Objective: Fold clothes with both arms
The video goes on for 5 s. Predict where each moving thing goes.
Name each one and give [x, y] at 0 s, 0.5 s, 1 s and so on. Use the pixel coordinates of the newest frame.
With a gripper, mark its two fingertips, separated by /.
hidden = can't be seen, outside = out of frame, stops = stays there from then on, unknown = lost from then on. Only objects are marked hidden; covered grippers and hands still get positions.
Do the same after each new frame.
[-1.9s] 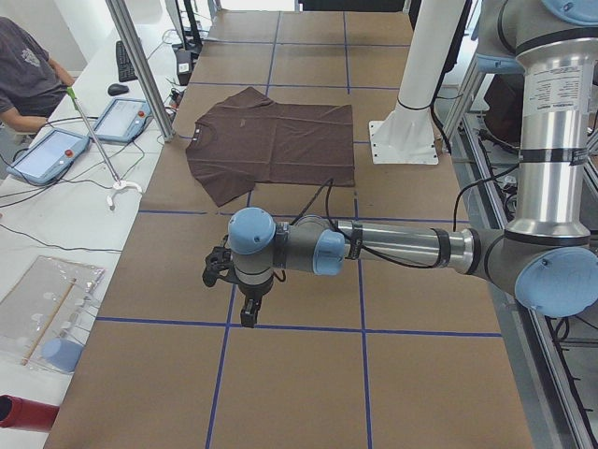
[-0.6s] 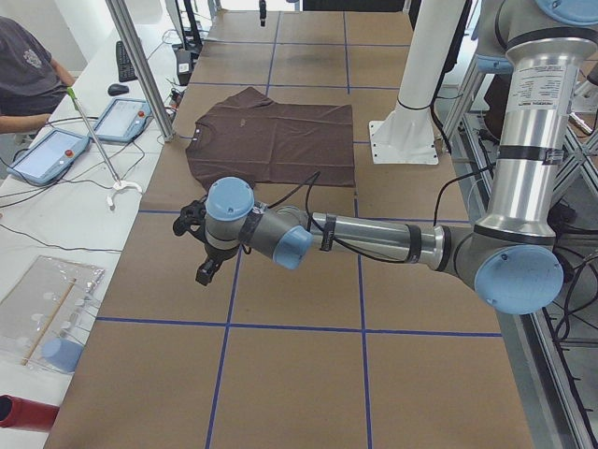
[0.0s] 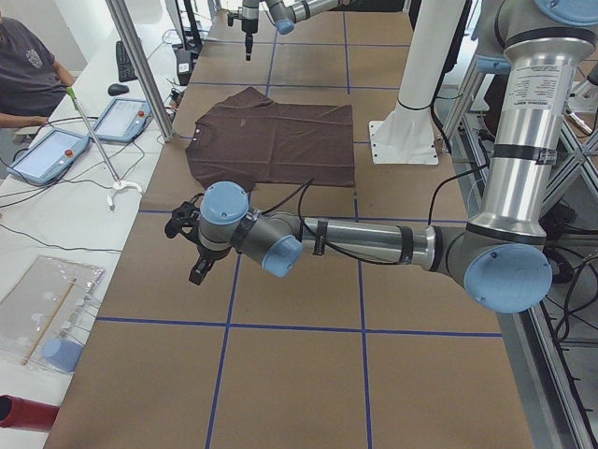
robot's left gripper: [200, 277]/[218, 250] [199, 276]/[216, 248] [198, 275]/[215, 247] [197, 274]/[215, 246] [195, 273]/[213, 245] [193, 270]/[211, 242] [192, 269]/[210, 241] [189, 270]/[208, 243] [189, 272]/[207, 244] [188, 273]/[206, 245] [179, 247]/[194, 220]
robot's right gripper: [249, 61]/[249, 55] [249, 85]/[249, 77] [251, 92]/[251, 83] [249, 94]/[249, 85] [249, 94]/[249, 89] [249, 93]/[249, 92] [243, 92]/[243, 92] [234, 97]/[234, 97] [236, 113]/[236, 113] [236, 119]/[236, 115] [238, 116]/[239, 105]

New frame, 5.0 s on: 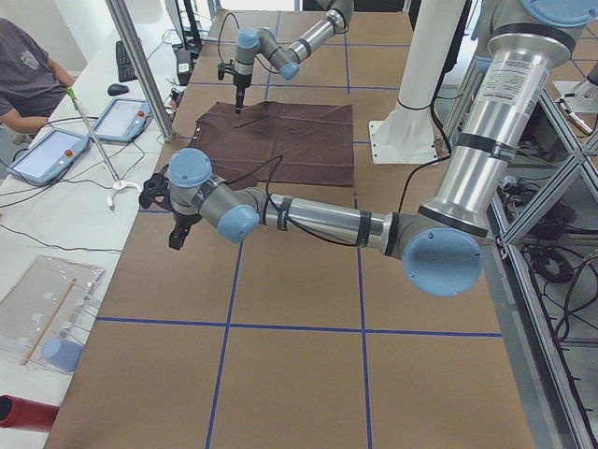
robot's left gripper: [179, 246]/[194, 219] [201, 205]/[208, 183] [214, 200]/[218, 180] [219, 205]/[222, 186] [219, 207]/[221, 189] [218, 209]/[221, 190] [219, 209]/[221, 192] [219, 205]/[221, 194] [219, 195]/[219, 194] [216, 171]/[217, 171] [224, 150]/[224, 149]
robot's right gripper: [238, 115]/[239, 104] [250, 91]/[253, 80] [257, 80]/[259, 70] stops

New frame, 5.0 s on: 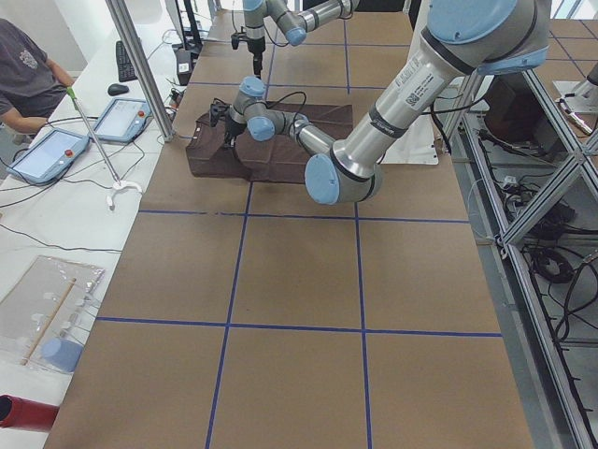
robot's left gripper: [225, 149]/[224, 149] [235, 145]/[235, 144] [237, 145]/[237, 133] [256, 149]/[257, 131] [265, 150]/[266, 131] [265, 151]/[266, 132] [265, 153]/[266, 134] [265, 153]/[266, 134] [265, 153]/[266, 134] [285, 167]/[282, 147] [329, 175]/[321, 157]
robot's right gripper: [259, 82]/[261, 72] [260, 82]/[261, 72] [263, 83]/[264, 73] [290, 93]/[293, 84] [332, 99]/[334, 91] [346, 108]/[348, 99] [348, 111]/[350, 101] [350, 110]/[350, 106] [351, 108]/[351, 108] [350, 106]/[350, 106] [347, 104]/[348, 104]

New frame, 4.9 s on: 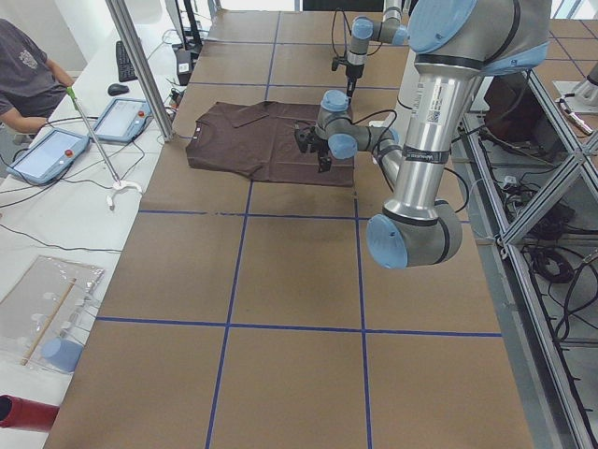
dark brown T-shirt: [274, 141] [274, 142] [274, 142] [275, 142] [276, 143] [282, 142] [293, 139] [299, 137] [297, 137] [289, 137] [280, 138]
robot's left gripper: [319, 172]/[312, 154] [345, 183]/[336, 167] [353, 190]/[343, 174] [354, 190]/[345, 177] [350, 186]/[348, 182] [351, 174]/[351, 174] [358, 163]/[357, 162] [385, 144]/[384, 143] [372, 138]/[372, 137] [322, 139]/[322, 139] [274, 145]/[274, 144]
robot's right gripper: [348, 104]/[348, 104] [346, 103]/[346, 103] [345, 102]/[345, 102] [345, 102]/[345, 102] [345, 101]/[345, 101] [345, 99]/[345, 99] [356, 90]/[356, 90] [374, 83]/[374, 82] [356, 82]/[356, 82] [318, 77]/[318, 77] [286, 81]/[286, 81]

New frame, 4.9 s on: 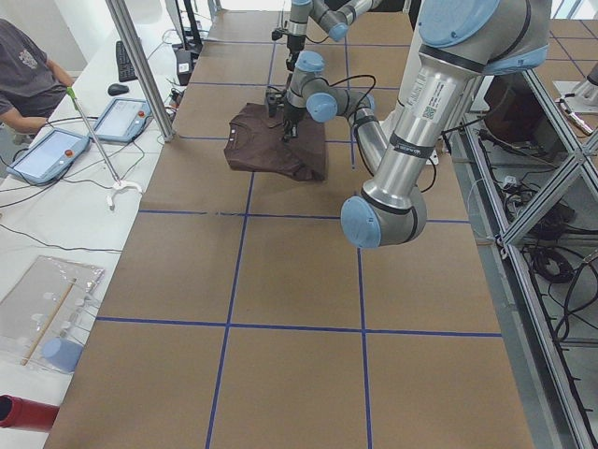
dark brown T-shirt: [281, 138] [277, 138] [272, 139] [268, 139] stops
robot's left gripper: [285, 142]/[285, 141] [251, 155]/[251, 154] [240, 160]/[240, 159] [236, 162]/[236, 161] [233, 165]/[233, 164] [233, 163]/[233, 162] [233, 164]/[232, 155] [236, 169]/[236, 149] [239, 167]/[240, 147] stops
robot's right gripper: [293, 81]/[293, 81] [270, 84]/[270, 84] [253, 86]/[253, 86] [245, 92]/[245, 91] [240, 90]/[240, 90] [240, 91]/[240, 91] [241, 94]/[244, 92] [252, 93]/[258, 88] [284, 98]/[287, 92] [295, 104]/[298, 97] [297, 104]/[299, 100]

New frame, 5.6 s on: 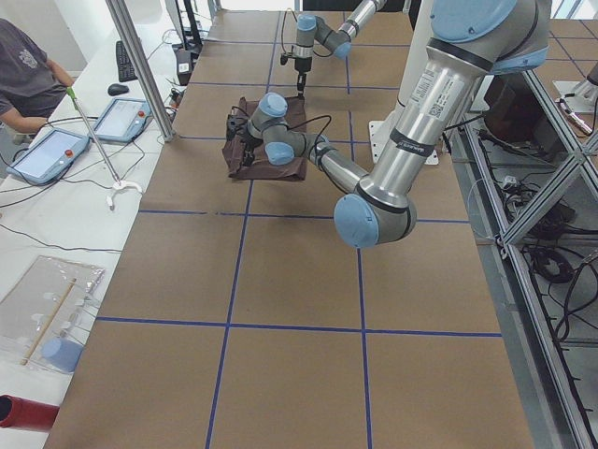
dark brown T-shirt: [267, 138] [296, 124] [309, 119] [320, 115] [320, 115] [317, 115] [317, 115] [317, 115] [312, 121] [304, 128] [294, 137]
robot's left gripper: [241, 164]/[242, 144] [242, 163]/[242, 142] [244, 156]/[245, 135] [259, 158]/[259, 137] [300, 154]/[294, 135] [324, 154]/[315, 138] [325, 157]/[317, 143] [321, 153]/[319, 150] [317, 151]/[317, 151] [283, 157]/[283, 157] [243, 164]/[243, 164]
robot's right gripper: [301, 100]/[301, 99] [331, 88]/[331, 88] [365, 82]/[365, 81] [352, 90]/[349, 85] [325, 91]/[318, 83] [314, 92]/[307, 84] [310, 91]/[304, 83] [309, 89]/[303, 81] stops

